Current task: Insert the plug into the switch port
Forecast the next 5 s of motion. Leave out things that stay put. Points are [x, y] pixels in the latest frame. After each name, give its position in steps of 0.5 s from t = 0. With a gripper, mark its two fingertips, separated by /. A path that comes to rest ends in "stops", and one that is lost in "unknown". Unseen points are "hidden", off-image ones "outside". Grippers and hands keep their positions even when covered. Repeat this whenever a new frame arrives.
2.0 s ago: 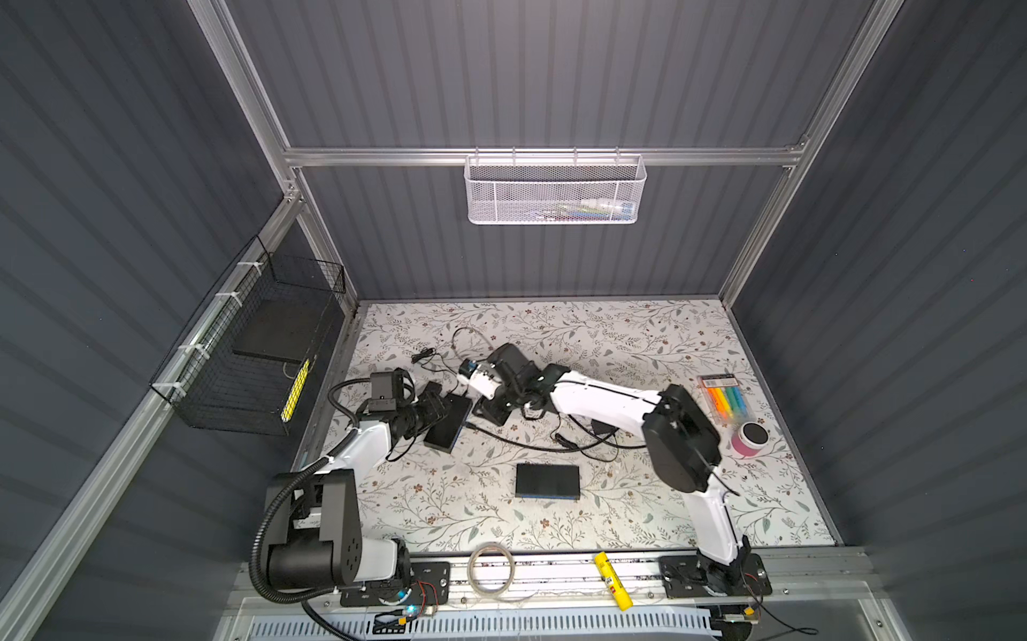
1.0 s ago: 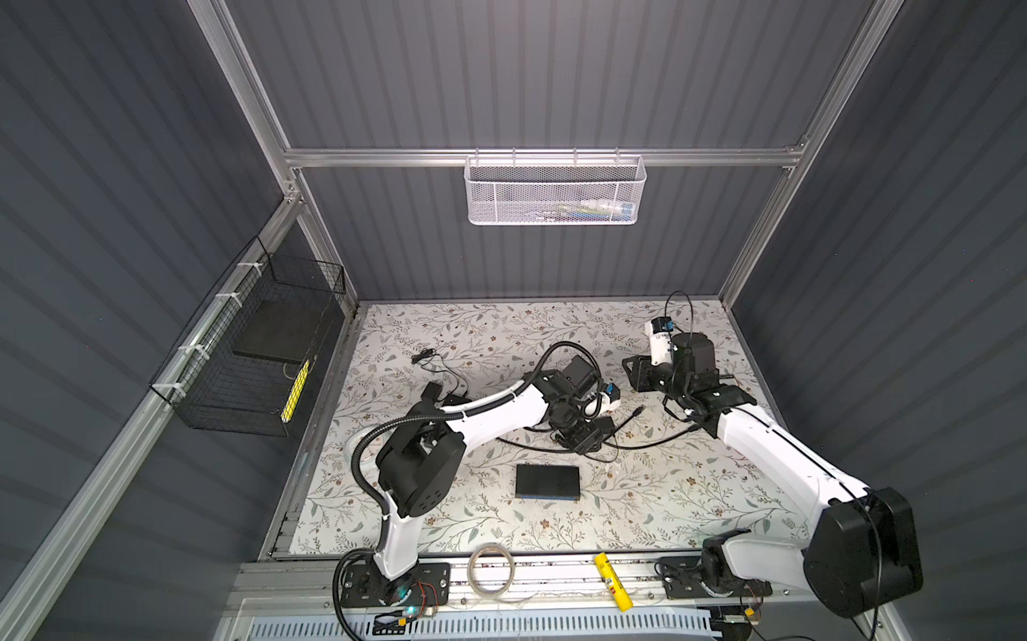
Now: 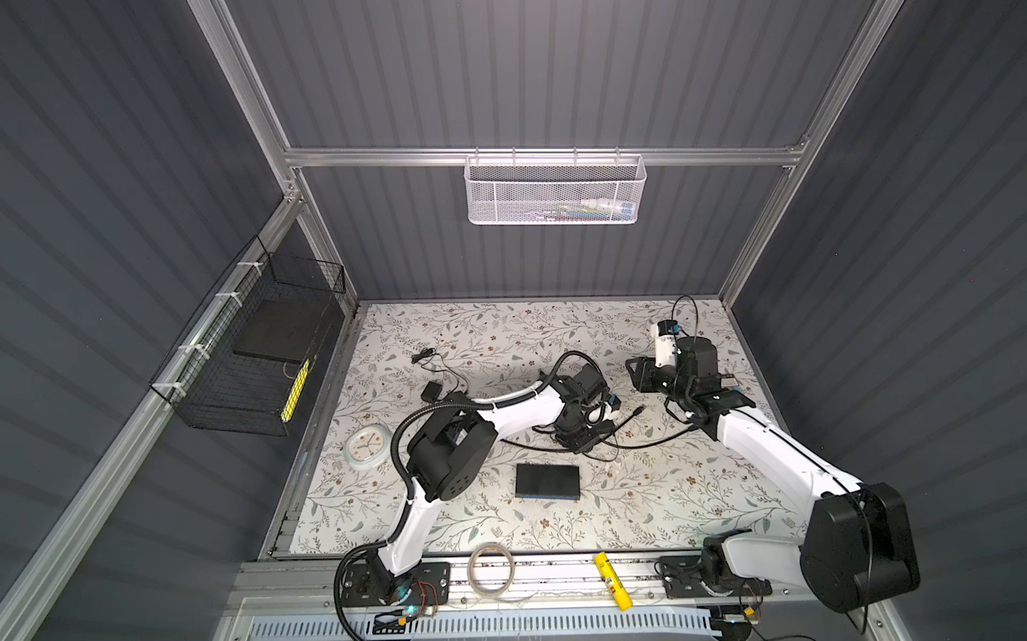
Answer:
flat black network switch: [446, 425] [446, 425] [446, 425] [446, 425] [446, 425] [446, 425] hidden hidden hidden [411, 420] [411, 420]
black ethernet cable: [560, 449] [560, 447] [560, 447] [560, 447] [558, 446] [550, 432] [498, 382] stops
small black power adapter with cord: [433, 377] [433, 377] [433, 377] [433, 377] [433, 377] [429, 375] [402, 364] [387, 367] stops
robot's left gripper: [582, 440]/[589, 450] [590, 438]/[592, 442] [597, 425]/[603, 437] [589, 439]/[595, 450] [587, 441]/[589, 445] [593, 422]/[593, 423] [517, 350]/[518, 350] [521, 336]/[526, 337] [501, 327]/[515, 328] [475, 354]/[498, 354] [462, 372]/[485, 369]
robot's right gripper: [627, 363]/[640, 363] [628, 364]/[642, 364] [628, 362]/[641, 363] [628, 364]/[641, 364] [627, 364]/[641, 365] [628, 364]/[641, 365] [604, 366]/[617, 364] [580, 380]/[593, 376] [553, 393]/[564, 386] [540, 398]/[549, 391] [540, 395]/[545, 391]

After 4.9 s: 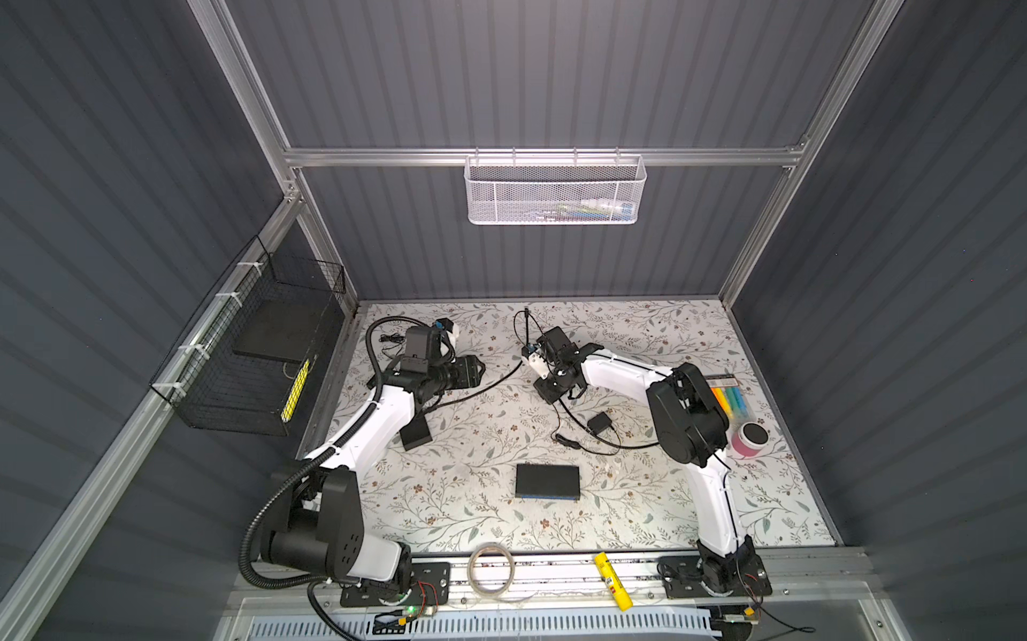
black network switch with blue edge: [547, 481] [547, 481] [547, 481] [547, 481] [550, 481] [536, 450] [528, 431] stops
robot's left gripper: [461, 370]/[484, 367] [491, 405]/[511, 407] [520, 450]/[541, 455] [517, 486]/[534, 488] [520, 492]/[532, 494] [485, 459]/[498, 457] [480, 409]/[492, 407] [484, 379]/[497, 378] [467, 379]/[480, 377] stops
robot's right gripper: [539, 395]/[546, 390] [547, 396]/[547, 395] [587, 413]/[587, 413] [580, 448]/[582, 447] [585, 497]/[588, 496] [551, 494]/[554, 493] [552, 457]/[556, 455] [557, 402]/[565, 398] [560, 416]/[569, 409] [554, 439]/[565, 435] [554, 446]/[563, 444]

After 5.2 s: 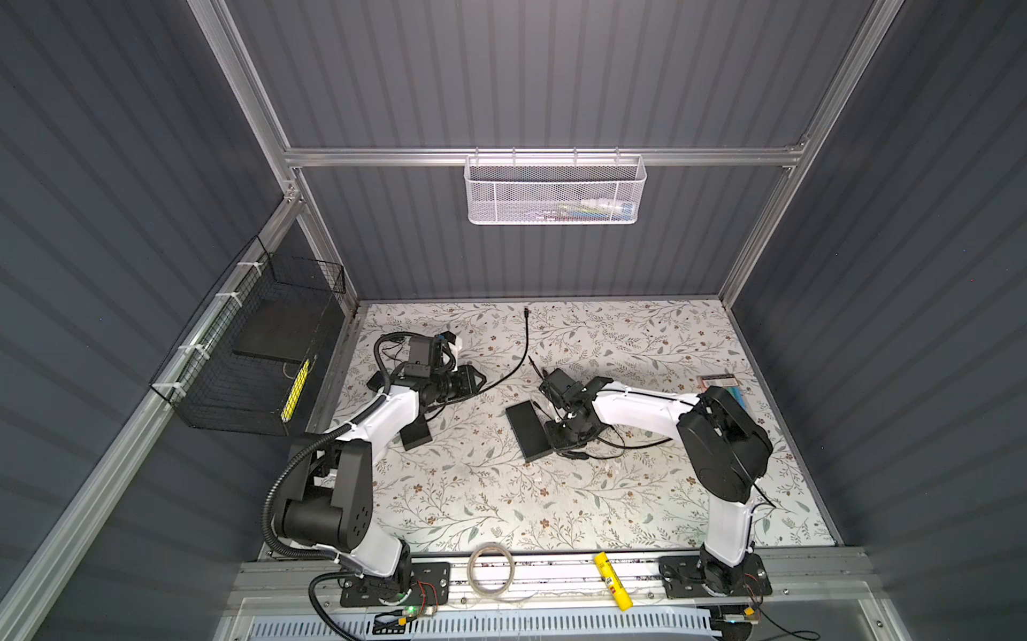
thin black power cord with barrel plug: [575, 449] [578, 445] [585, 439] [591, 434] [591, 432] [594, 428] [599, 423] [602, 415] [601, 404] stops
robot's left gripper: [472, 382]/[484, 379] [472, 382]/[483, 379] [476, 379]/[487, 375] [477, 378]/[487, 375] [477, 380]/[487, 376] [477, 380]/[487, 376] [483, 376]/[493, 371] [539, 385]/[549, 375] [567, 374]/[573, 360] [576, 371]/[581, 357] [577, 360]/[578, 358]
robot's right gripper: [554, 449]/[562, 447] [564, 445]/[564, 445] [580, 425]/[582, 425] [570, 447]/[580, 444] [572, 447]/[578, 444] [576, 443]/[576, 443] [582, 423]/[582, 423] [585, 406]/[585, 406] [587, 393]/[587, 393] stops

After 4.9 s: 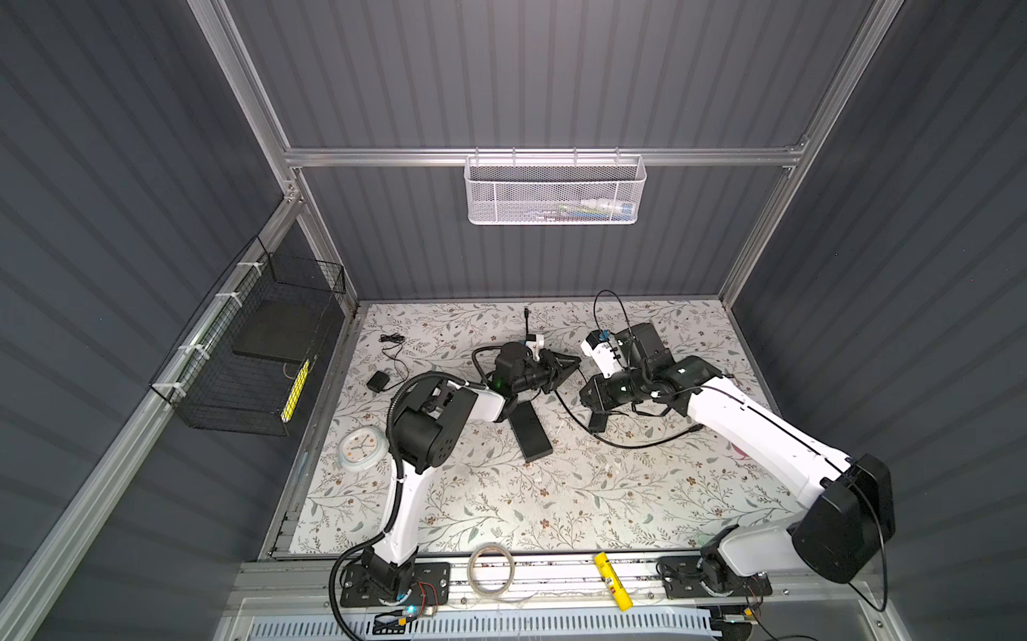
thin black power cord with barrel plug: [597, 401] [586, 412] [579, 423] stops
robot's right gripper: [582, 395]/[582, 395] [587, 408]/[591, 407] [577, 389]/[586, 386] [564, 378]/[569, 376] [563, 379]/[567, 377] [565, 378]/[565, 378] [564, 382]/[564, 382] [563, 382]/[563, 382] [564, 383]/[564, 383] [563, 384]/[566, 383] [564, 373]/[568, 372]

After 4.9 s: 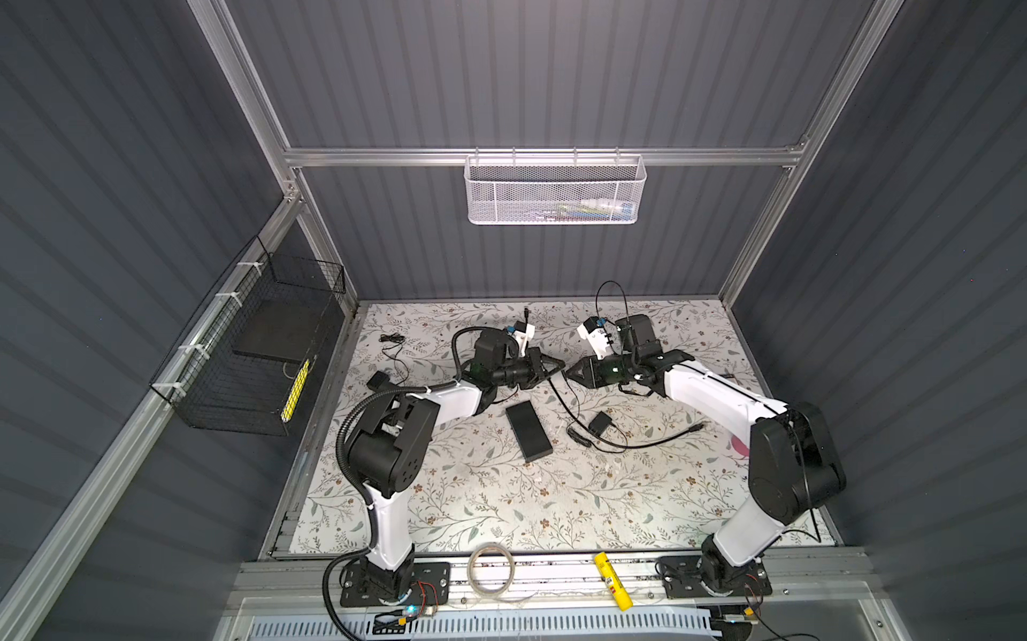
thin black power cord with barrel plug: [579, 431] [579, 431] [580, 433] [593, 453] [612, 485] [610, 484] stops
robot's left gripper: [564, 364]/[564, 364] [564, 364]/[564, 364] [564, 364]/[565, 364] [525, 353]/[532, 349] [516, 378]/[524, 376] [514, 390]/[522, 387] stops
robot's right gripper: [566, 375]/[571, 374] [563, 376]/[567, 375] [564, 377]/[565, 377] [562, 409]/[563, 409] [556, 465]/[557, 465] [546, 465]/[547, 464] [543, 463]/[544, 463] stops

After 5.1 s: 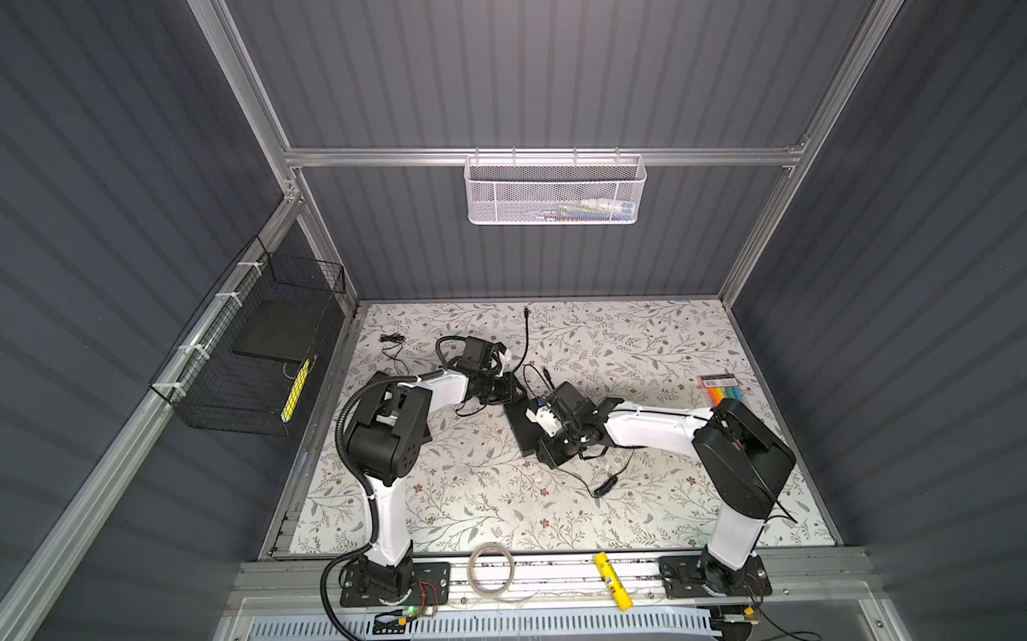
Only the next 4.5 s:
robot's right gripper: [540, 459]/[541, 458] [541, 458]/[541, 458] [543, 456]/[543, 456] [546, 452]/[547, 452] [549, 449]/[549, 448] [548, 449]/[548, 449] [548, 448]/[548, 448] [545, 440]/[545, 440] [549, 437]/[549, 437] [559, 429]/[565, 424]

